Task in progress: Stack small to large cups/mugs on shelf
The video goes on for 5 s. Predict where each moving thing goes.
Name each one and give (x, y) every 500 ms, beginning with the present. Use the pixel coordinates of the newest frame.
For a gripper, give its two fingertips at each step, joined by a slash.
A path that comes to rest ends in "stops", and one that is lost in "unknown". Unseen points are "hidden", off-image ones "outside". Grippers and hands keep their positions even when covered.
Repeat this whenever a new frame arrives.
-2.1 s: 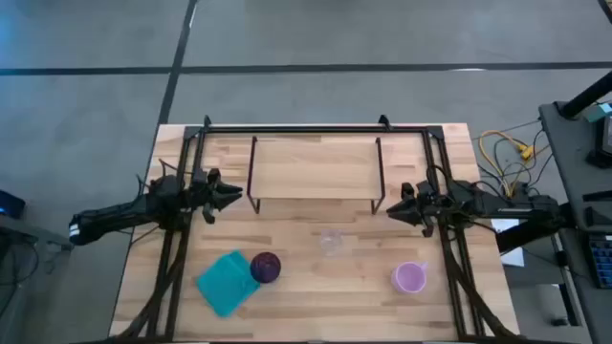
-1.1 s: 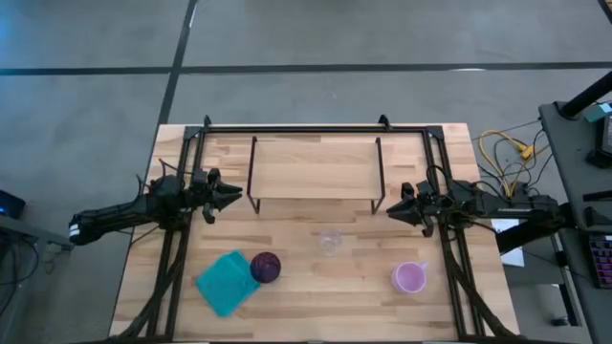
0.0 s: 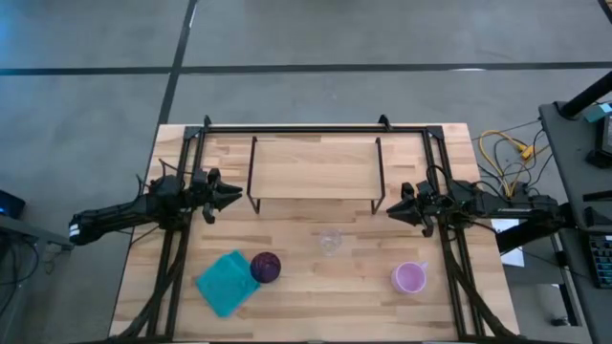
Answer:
robot's left gripper: (244, 193)/(244, 197) (244, 193)/(244, 197) (243, 187)/(243, 190) (218, 165)/(218, 169) (233, 146)/(233, 149) (246, 127)/(247, 130) (243, 123)/(243, 126) (242, 126)/(243, 129) (244, 127)/(245, 130) (245, 131)/(246, 134) (240, 129)/(241, 132)
robot's right gripper: (388, 215)/(386, 211) (386, 206)/(385, 202) (392, 190)/(391, 187) (382, 182)/(381, 179) (391, 189)/(391, 186) (382, 200)/(383, 196) (367, 213)/(366, 204) (341, 221)/(339, 214) (338, 227)/(336, 220) (338, 240)/(336, 233) (329, 263)/(327, 256)

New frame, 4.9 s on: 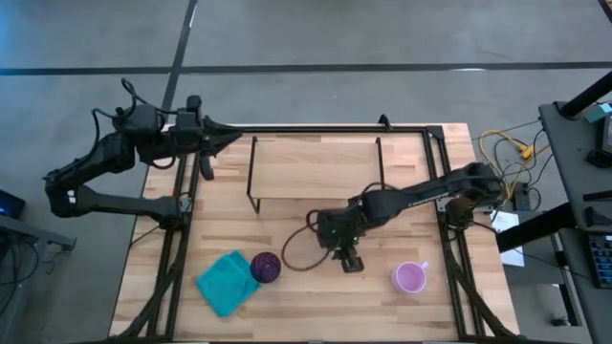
clear plastic cup: hidden hidden hidden hidden hidden hidden hidden (308, 227) (297, 231) (290, 248) (290, 248)
robot's left gripper: (241, 129)/(242, 132) (236, 128)/(236, 131) (239, 128)/(240, 131) (243, 128)/(244, 131) (241, 127)/(242, 130) (241, 127)/(241, 130) (241, 127)/(241, 130) (250, 145)/(250, 148) (254, 181)/(252, 184) (258, 199)/(255, 200) (275, 200)/(271, 202)
robot's right gripper: (333, 259)/(330, 252) (326, 251)/(325, 244) (330, 250)/(329, 243) (331, 250)/(330, 244) (330, 252)/(329, 245) (327, 252)/(327, 247) (324, 249)/(324, 249) (313, 239)/(313, 239) (313, 234)/(313, 234) (314, 257)/(314, 257) (314, 257)/(314, 257)

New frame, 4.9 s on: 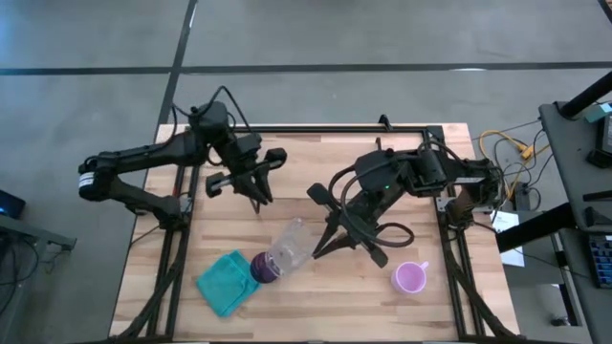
clear plastic cup: (290, 248) (290, 248) (290, 246) (290, 246) (294, 246) (306, 235) (314, 195) (296, 168) (284, 168) stops
robot's left gripper: (271, 202)/(268, 203) (285, 202)/(274, 207) (290, 212)/(279, 215) (293, 211)/(282, 215) (291, 216)/(280, 218) (296, 202)/(286, 205) (291, 135)/(283, 139) (272, 100)/(265, 106) (257, 84)/(253, 93) (252, 74)/(248, 83) (252, 74)/(248, 83)
robot's right gripper: (314, 257)/(314, 257) (314, 256)/(314, 256) (313, 252)/(313, 252) (313, 253)/(313, 253) (313, 254)/(313, 254) (330, 250)/(330, 250) (321, 203)/(321, 203) (300, 170)/(300, 170) (285, 171)/(285, 171) stops

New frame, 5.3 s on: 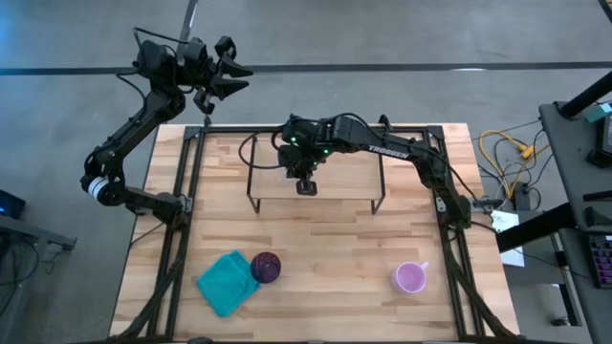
robot's left gripper: (252, 74)/(248, 83) (252, 74)/(248, 83) (244, 82)/(239, 91) (223, 107)/(218, 116) (233, 133)/(230, 142) (272, 163)/(268, 172) (304, 177)/(300, 186) (296, 173)/(292, 182) (288, 170)/(283, 180) stops
robot's right gripper: (289, 177)/(289, 175) (284, 177)/(284, 170) (301, 168)/(301, 163) (329, 207)/(328, 201) (336, 224)/(337, 219) (351, 242)/(352, 238) (371, 281)/(374, 278) (393, 291)/(396, 290) (398, 296)/(403, 294) (399, 291)/(405, 288) (401, 287)/(407, 285)

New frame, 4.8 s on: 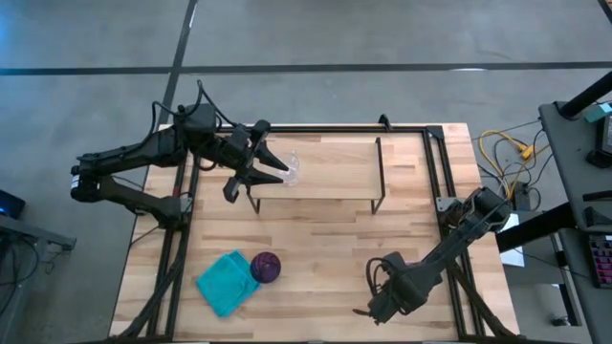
robot's right gripper: (402, 287)/(408, 284) (394, 294)/(397, 293) (388, 291)/(388, 291) (358, 252)/(358, 252) (345, 199)/(345, 199) (330, 183)/(330, 183) (331, 183)/(331, 183) (329, 185)/(329, 185) (327, 186)/(327, 183) (319, 186)/(320, 180) (320, 180)/(321, 173)

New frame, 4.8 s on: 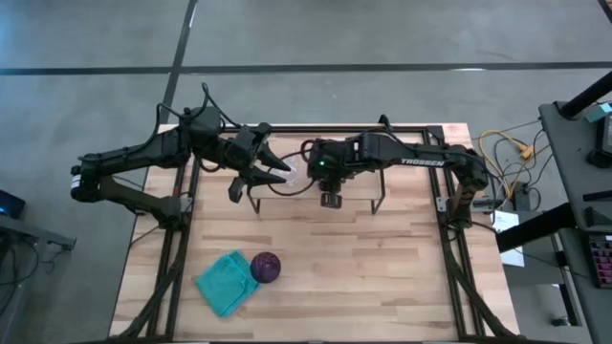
robot's left gripper: (290, 170)/(286, 180) (290, 170)/(286, 179) (288, 170)/(285, 179) (268, 160)/(264, 171) stops
robot's right gripper: (319, 184)/(319, 178) (315, 172)/(316, 165) (304, 171)/(304, 170) (298, 172)/(298, 172) (302, 165)/(302, 165) (302, 159)/(302, 159) (296, 162)/(296, 162) (288, 161)/(288, 161) (307, 155)/(307, 155) (339, 161)/(339, 161) (340, 160)/(340, 160)

